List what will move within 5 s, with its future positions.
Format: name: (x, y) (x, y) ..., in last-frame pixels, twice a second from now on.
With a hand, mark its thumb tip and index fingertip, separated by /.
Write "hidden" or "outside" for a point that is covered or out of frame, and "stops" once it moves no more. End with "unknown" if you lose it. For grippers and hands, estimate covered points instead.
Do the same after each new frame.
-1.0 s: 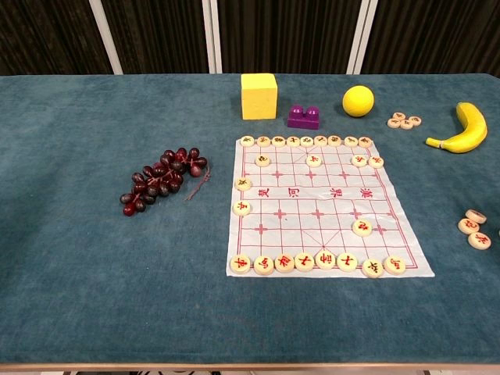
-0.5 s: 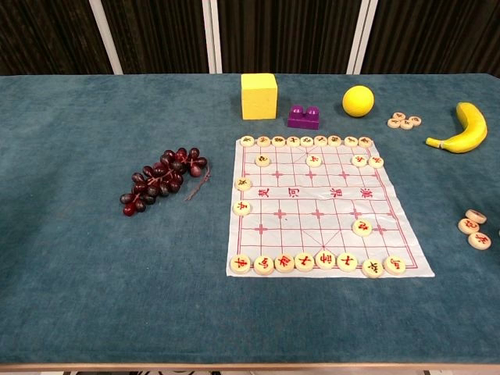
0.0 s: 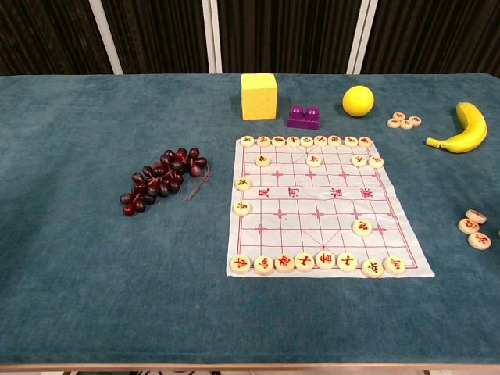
right robot hand: outside outside (398, 166)/(352, 102) (348, 168)/(321, 127) (329, 156)/(317, 126) (323, 161)/(314, 135) (319, 168)/(312, 148) (319, 169)/(314, 153) (318, 169)/(314, 154) (315, 169)/(312, 154) (313, 168)/(311, 154)

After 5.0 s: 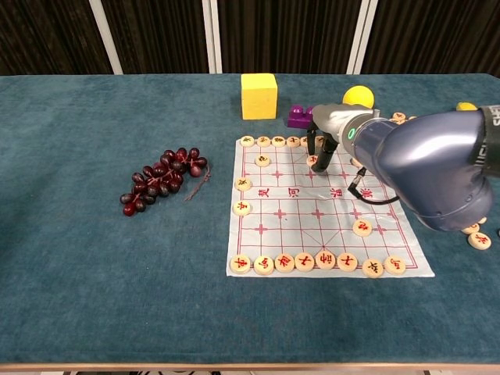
round chess piece with red character: (314, 161) (314, 161) (313, 160) (319, 156) (334, 154) (340, 156) (344, 159) stops
right robot hand: (313, 168)/(311, 154) (313, 168)/(310, 154) (311, 167)/(309, 153) (318, 163)/(316, 149) (332, 162)/(330, 148) (339, 163)/(337, 150) (342, 166)/(340, 153) (342, 166)/(340, 154) (339, 163)/(334, 148) (337, 147)/(328, 120) (416, 85)/(396, 36)

